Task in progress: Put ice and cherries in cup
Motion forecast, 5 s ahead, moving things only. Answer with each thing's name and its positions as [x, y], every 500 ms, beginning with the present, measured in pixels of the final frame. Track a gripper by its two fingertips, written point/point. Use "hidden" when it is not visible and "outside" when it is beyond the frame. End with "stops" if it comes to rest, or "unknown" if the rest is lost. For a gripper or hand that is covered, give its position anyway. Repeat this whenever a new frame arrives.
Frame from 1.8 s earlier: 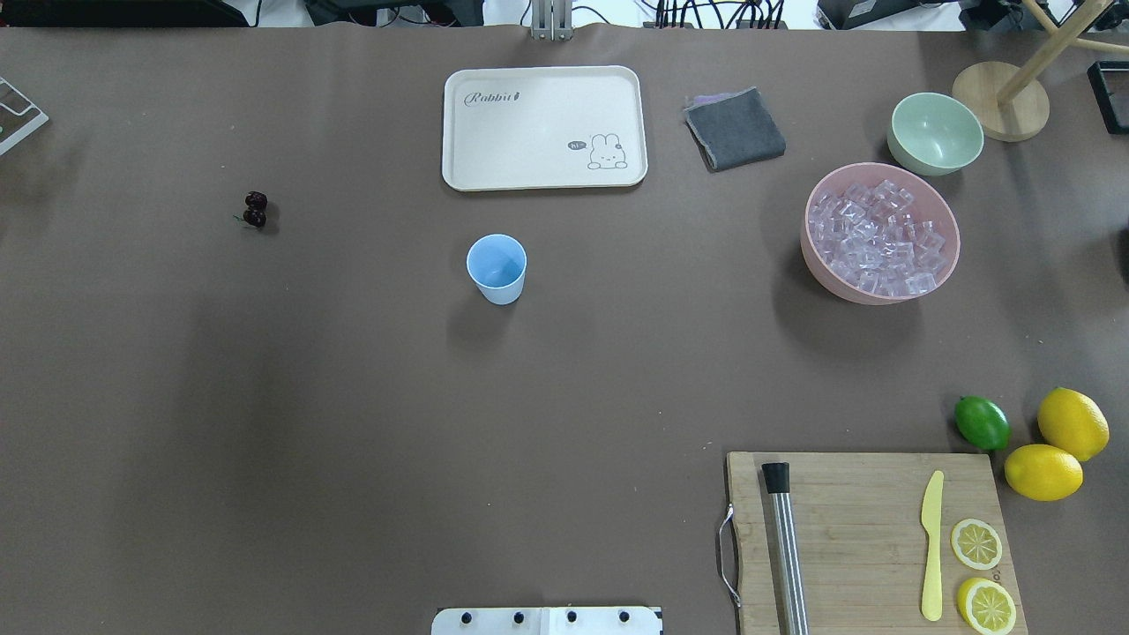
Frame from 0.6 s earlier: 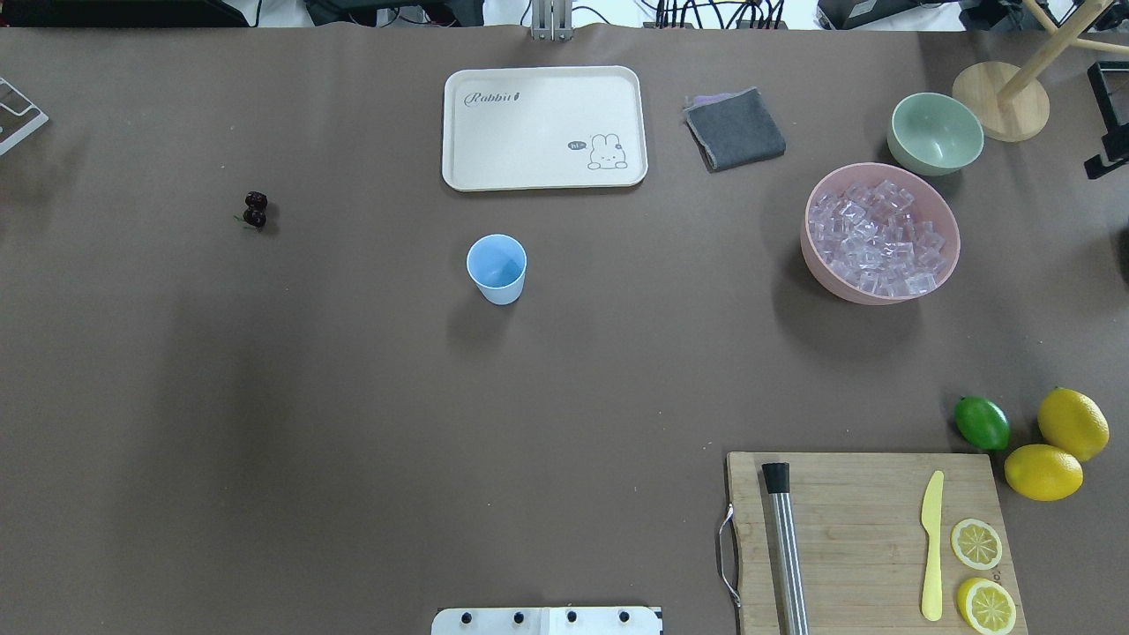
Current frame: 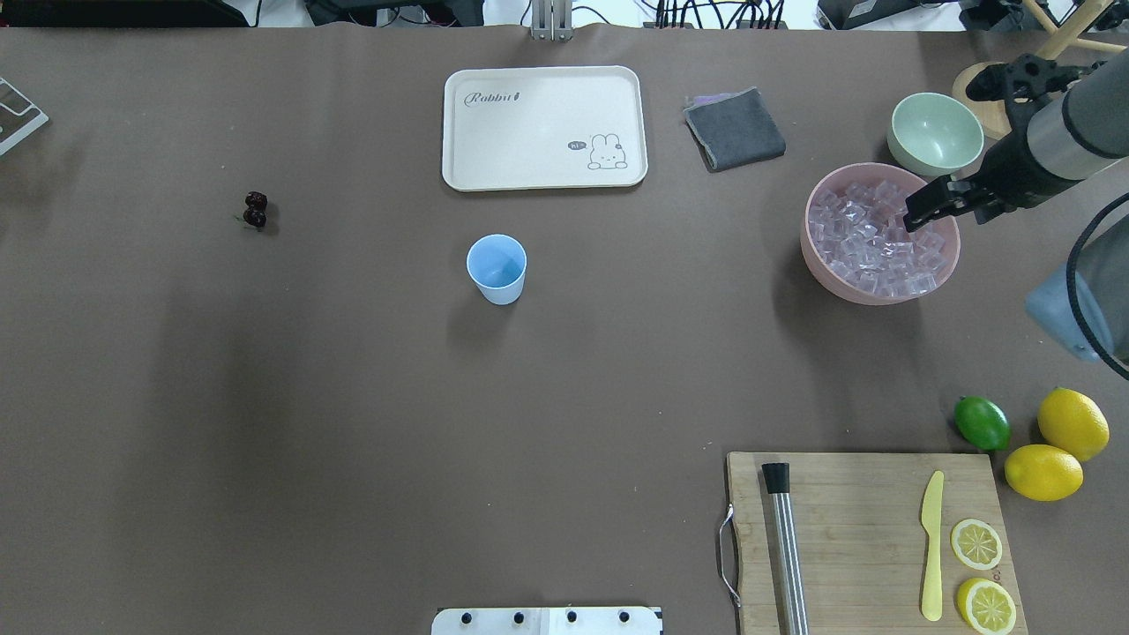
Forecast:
clear ice cube: [905, 284] [905, 284] [905, 284] [905, 284] [905, 284] [905, 284] [906, 283] [858, 248] [697, 245] hidden hidden
robot's left gripper: outside outside outside outside outside outside outside outside outside/[11, 133] [6, 133]/[64, 151] [45, 148]/[99, 168]
robot's right gripper: [912, 223]/[977, 216] [874, 255]/[936, 244] [882, 276]/[942, 262] [877, 286]/[936, 268] [886, 289]/[935, 274] [893, 290]/[930, 279] [903, 287]/[921, 282] [872, 260]/[890, 256] [681, 244]/[703, 243] [500, 267]/[523, 268] [469, 261]/[492, 262]

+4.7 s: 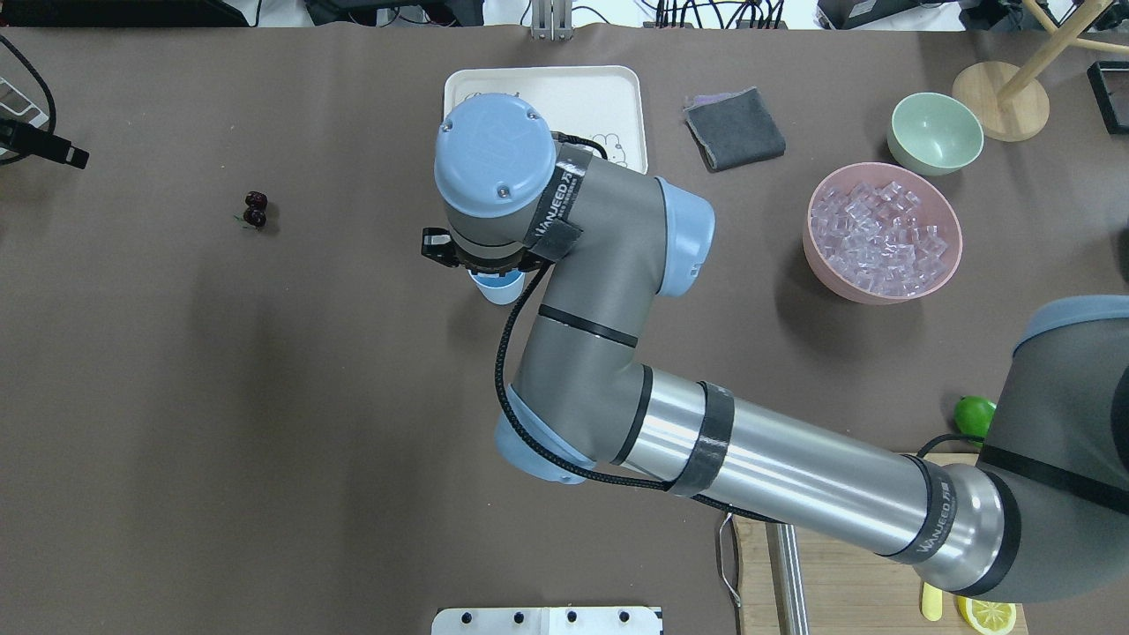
robot's left gripper: [25, 140]/[81, 159] [48, 149]/[102, 169] [57, 147]/[110, 168] [60, 148]/[114, 170] [61, 149]/[114, 170] [60, 151]/[113, 173] [60, 152]/[112, 174] [62, 150]/[113, 173] [65, 151]/[116, 174] [65, 152]/[116, 175] [72, 154]/[125, 178]
robot's right gripper: [478, 267]/[501, 268] [472, 255]/[494, 256] [478, 243]/[499, 244] [475, 240]/[512, 243] [483, 209]/[554, 217] [669, 228]/[740, 221] [820, 224]/[885, 207] [848, 212]/[905, 199] [849, 216]/[905, 203] [833, 230]/[887, 216] [829, 243]/[881, 228]

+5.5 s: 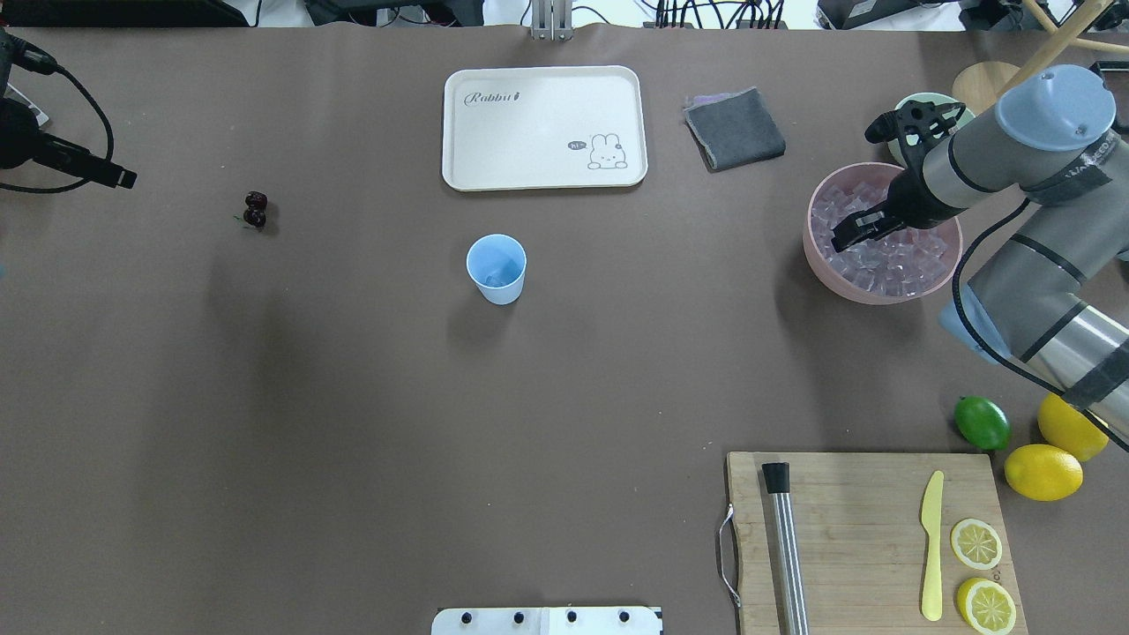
clear ice cube: [843, 242] [842, 236] [779, 209] [677, 203] [579, 234] [499, 260] [497, 263] stops
robot's left gripper: [76, 156]/[130, 180] [75, 160]/[129, 184] [75, 160]/[128, 184] [89, 158]/[141, 182] [143, 167]/[194, 189] [193, 197]/[244, 219] [212, 207]/[263, 228] [208, 202]/[260, 224] [209, 202]/[260, 224] [218, 197]/[270, 217] [223, 192]/[274, 213]
robot's right gripper: [834, 246]/[874, 233] [838, 241]/[866, 232] [794, 210]/[827, 204] [627, 194]/[665, 194] [511, 232]/[550, 236] [484, 253]/[523, 257] [481, 249]/[519, 253] [483, 243]/[520, 248] [484, 243]/[521, 248] [466, 235]/[536, 244] [564, 196]/[633, 206]

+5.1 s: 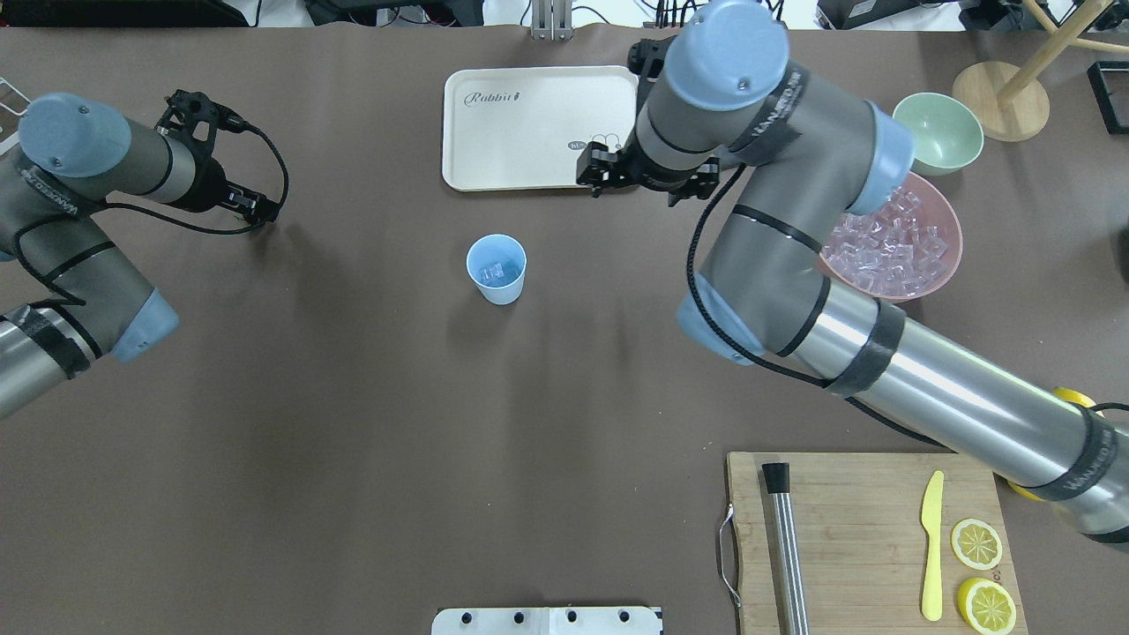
pair of dark cherries: [258, 212] [285, 196] [313, 181] [341, 166] [406, 190] [477, 219] [505, 253] [506, 273] stops
robot's left gripper: [228, 194]/[275, 213] [252, 211]/[269, 218] [262, 198]/[276, 202] [311, 158]/[326, 161] [430, 181]/[447, 182] [491, 215]/[507, 215] [492, 224]/[509, 225] [465, 224]/[515, 225] [312, 150]/[376, 152] [13, 63]/[78, 67] outside
robot's right gripper: [599, 191]/[668, 199] [725, 172]/[794, 176] [869, 182]/[935, 175] [1024, 207]/[1083, 190] [1101, 236]/outside [1124, 248]/outside [1123, 246]/outside [1121, 243]/outside [1120, 237]/outside [1121, 232]/outside outside

